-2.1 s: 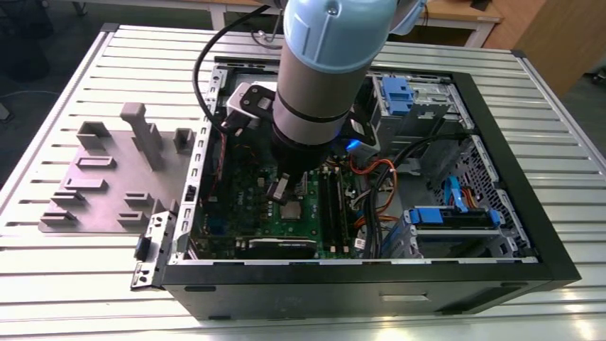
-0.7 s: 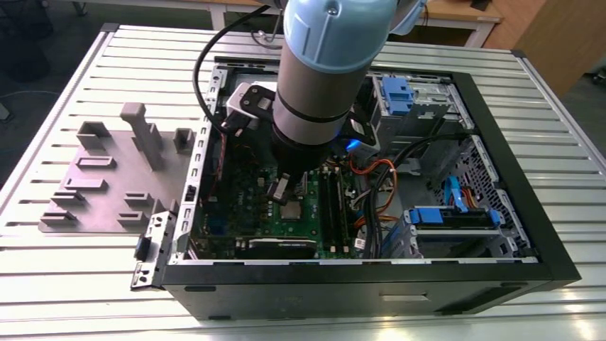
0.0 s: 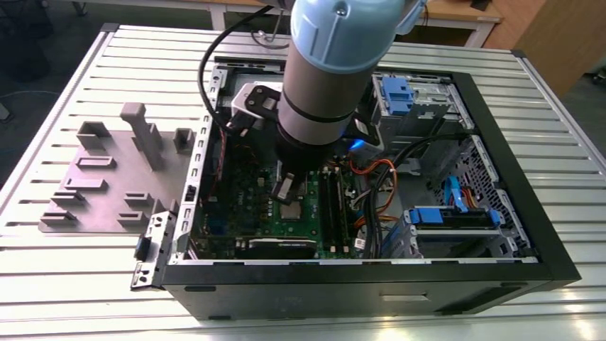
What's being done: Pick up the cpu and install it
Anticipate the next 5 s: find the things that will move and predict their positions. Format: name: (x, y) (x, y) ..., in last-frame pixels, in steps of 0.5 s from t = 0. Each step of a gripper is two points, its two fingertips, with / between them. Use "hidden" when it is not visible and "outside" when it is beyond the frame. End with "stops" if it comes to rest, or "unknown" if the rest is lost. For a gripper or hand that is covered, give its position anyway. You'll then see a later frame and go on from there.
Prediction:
gripper: (294, 193)/(294, 193) (298, 192)/(298, 193) (300, 190)/(300, 191) (302, 188)/(302, 189) (304, 186)/(304, 187) (305, 186)/(304, 187) (305, 186)/(304, 186) (306, 185)/(306, 186) (309, 183)/(309, 183) stops

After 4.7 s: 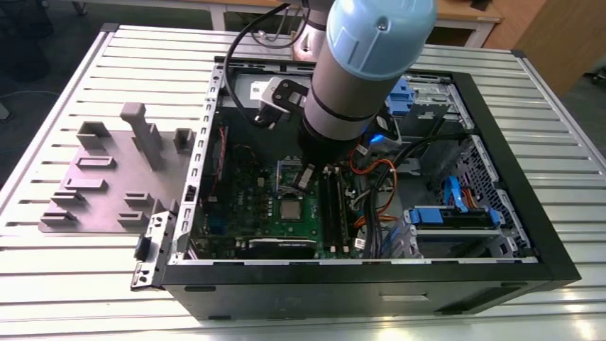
gripper: (311, 180)/(311, 180) (311, 180)/(311, 180) (311, 180)/(311, 180) (311, 179)/(311, 180) (313, 178)/(313, 178) (313, 177)/(313, 177) (313, 177)/(313, 177) (314, 174)/(313, 174) (316, 173)/(316, 173) (318, 171)/(318, 171) (320, 169)/(319, 169)

